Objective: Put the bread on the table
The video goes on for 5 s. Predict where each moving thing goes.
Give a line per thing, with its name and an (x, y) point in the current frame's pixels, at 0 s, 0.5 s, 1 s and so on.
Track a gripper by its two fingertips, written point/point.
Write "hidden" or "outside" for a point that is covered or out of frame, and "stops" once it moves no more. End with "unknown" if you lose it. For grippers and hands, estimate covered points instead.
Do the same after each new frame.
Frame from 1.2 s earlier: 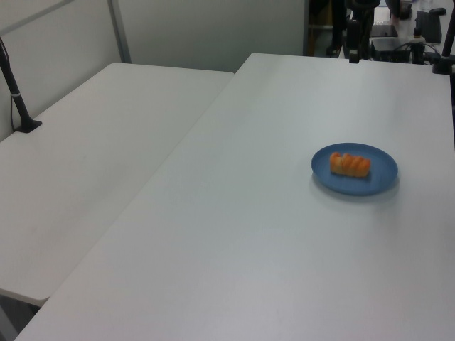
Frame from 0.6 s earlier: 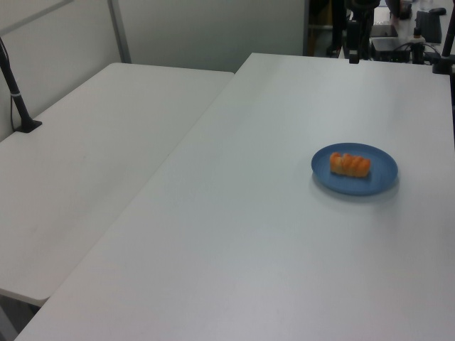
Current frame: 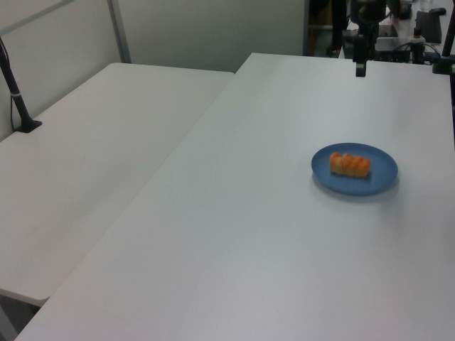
golden bread loaf: (350, 165) (350, 165) (350, 165) (350, 165) (350, 165) (351, 160) (356, 135) (357, 101) (355, 117) (357, 163) (361, 202)
gripper: (369, 62)/(361, 78) (361, 98)/(354, 114) (356, 127)/(349, 144) (352, 150)/(346, 168) (352, 160)/(348, 172) (350, 163)/(348, 168) (357, 135)/(355, 141) (357, 98)/(355, 103) (354, 113)/(352, 119) (358, 165)/(356, 173) (361, 201)/(359, 209)

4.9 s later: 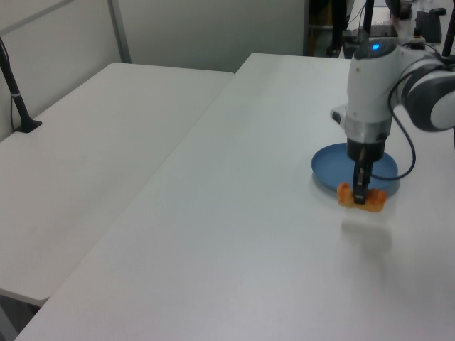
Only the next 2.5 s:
golden bread loaf: (362, 198) (363, 216) (365, 222) stops
gripper: (361, 196)/(359, 204) (363, 216)/(362, 225) (364, 205)/(360, 230) (348, 165)/(342, 189) (345, 82)/(339, 101) (364, 48)/(356, 64)

